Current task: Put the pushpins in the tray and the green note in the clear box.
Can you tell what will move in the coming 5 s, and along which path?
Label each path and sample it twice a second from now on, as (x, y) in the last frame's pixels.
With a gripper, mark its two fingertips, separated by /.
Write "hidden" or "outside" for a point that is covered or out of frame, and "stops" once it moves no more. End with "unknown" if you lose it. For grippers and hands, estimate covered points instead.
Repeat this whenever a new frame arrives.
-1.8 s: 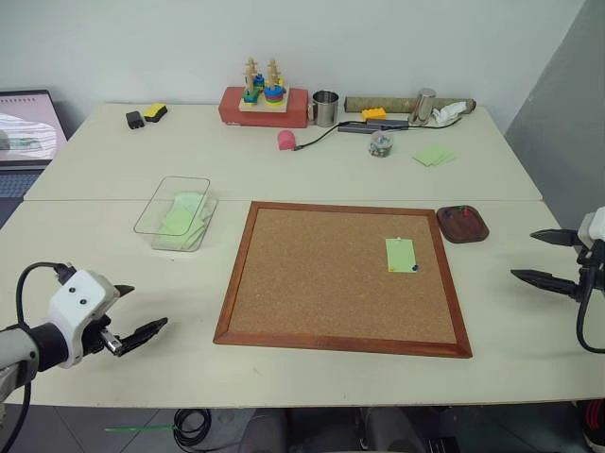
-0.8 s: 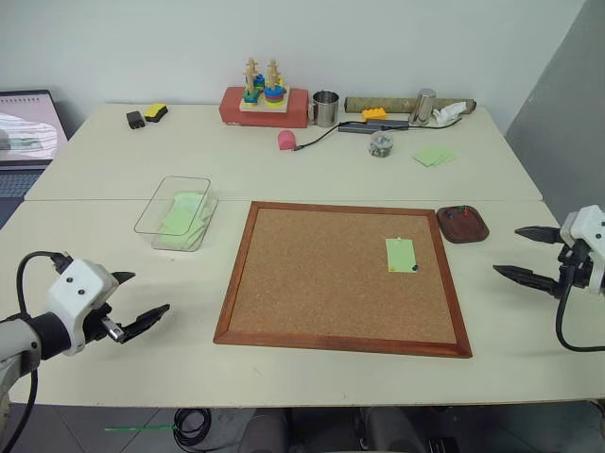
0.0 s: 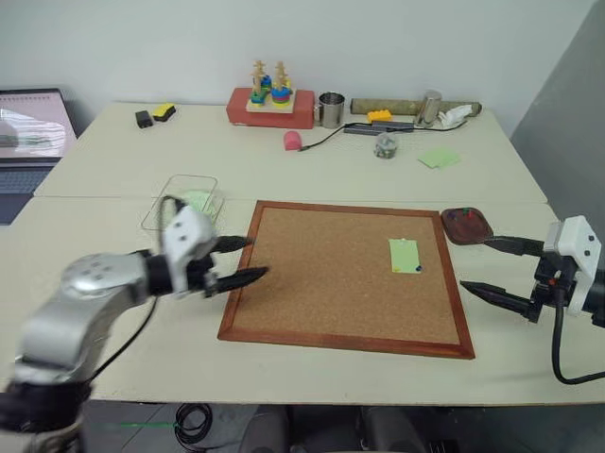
white pushpin: (403, 240) (398, 238) (401, 239) (402, 240) (402, 240) (404, 235) (407, 226) hidden hidden hidden (470, 216)
left gripper: (255, 241)/(269, 269) (335, 260)/(336, 263) (341, 261)/(342, 264) stops
right gripper: (481, 242)/(459, 282) (438, 223)/(415, 258) (423, 225)/(398, 251) (411, 229)/(396, 243) (402, 235)/(398, 239) (403, 233)/(401, 236) (406, 225)/(405, 227) (450, 205)/(447, 208) (449, 221)/(440, 229) (447, 238)/(433, 250) (434, 253)/(419, 265)

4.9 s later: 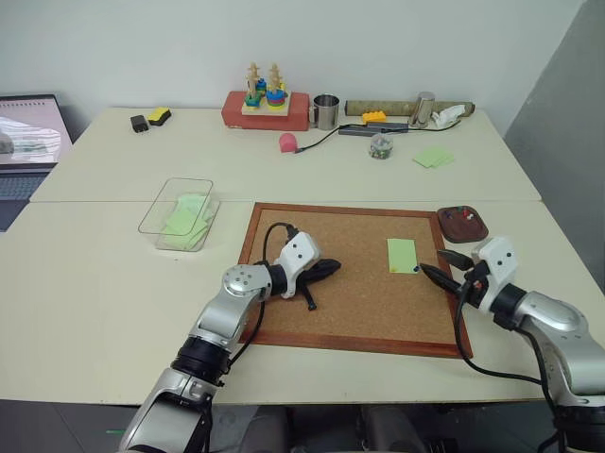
blue pushpin: (416, 269) (415, 269) (415, 269) (415, 266) (422, 254) (431, 243) hidden hidden (458, 223) stops
right gripper: (437, 251)/(420, 264) (425, 260)/(416, 267) (415, 267)/(413, 270) (415, 263)/(413, 266) (422, 251)/(420, 254) (445, 232)/(443, 234) (476, 212)/(461, 217) (458, 219)/(431, 233) (406, 249)/(389, 267) (395, 259)/(386, 268) (390, 255)/(387, 259)

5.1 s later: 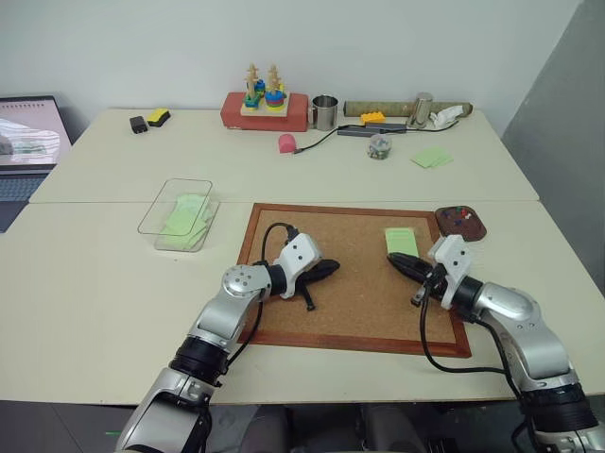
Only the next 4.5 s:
yellow pushpin: (390, 256) (381, 252) (372, 248) (366, 246) (362, 249) (378, 229) hidden (460, 227) (458, 226) hidden
green note: (402, 243) (390, 232) (379, 221) (371, 215) (366, 219) (356, 220) (344, 223) (340, 225) (311, 211) (176, 171)
left gripper: (339, 263)/(340, 266) (351, 250)/(352, 251) (363, 237)/(364, 236) (374, 230)/(375, 227) (370, 230)/(371, 227) (362, 227)/(363, 224) (351, 228)/(352, 226) (347, 230)/(348, 228) (316, 218)/(317, 215) (183, 177)/(184, 176)
right gripper: (389, 254)/(388, 257) (380, 250)/(378, 253) (371, 246)/(369, 249) (364, 244)/(362, 248) (360, 247)/(358, 251) (377, 226)/(375, 229) (434, 219)/(431, 222) (469, 219)/(457, 226) (474, 186)/(452, 202) (364, 164)/(352, 193)

